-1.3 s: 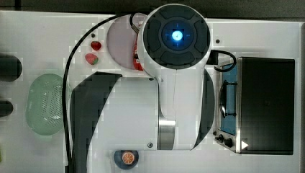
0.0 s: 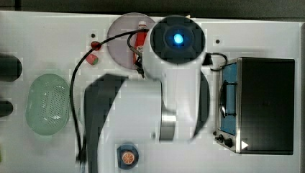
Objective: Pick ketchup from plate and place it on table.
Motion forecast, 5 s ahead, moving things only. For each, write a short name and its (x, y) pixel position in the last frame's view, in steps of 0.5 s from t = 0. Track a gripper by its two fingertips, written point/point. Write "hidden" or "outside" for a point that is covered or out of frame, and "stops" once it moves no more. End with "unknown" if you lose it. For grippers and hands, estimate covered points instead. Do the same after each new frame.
red ketchup bottle: (140, 47) hidden hidden hidden hidden (137, 45) (138, 43) (139, 41) (147, 41) (158, 50) (165, 84)
gripper: (172, 89)/(147, 72) (162, 82)/(140, 70) (157, 66)/(134, 59) (157, 60)/(136, 57) (154, 60)/(134, 58) (152, 59)/(133, 57) (152, 57)/(138, 55) (152, 58)/(138, 57) (158, 53)/(140, 50) (171, 77)/(151, 72) (174, 105)/(159, 99)

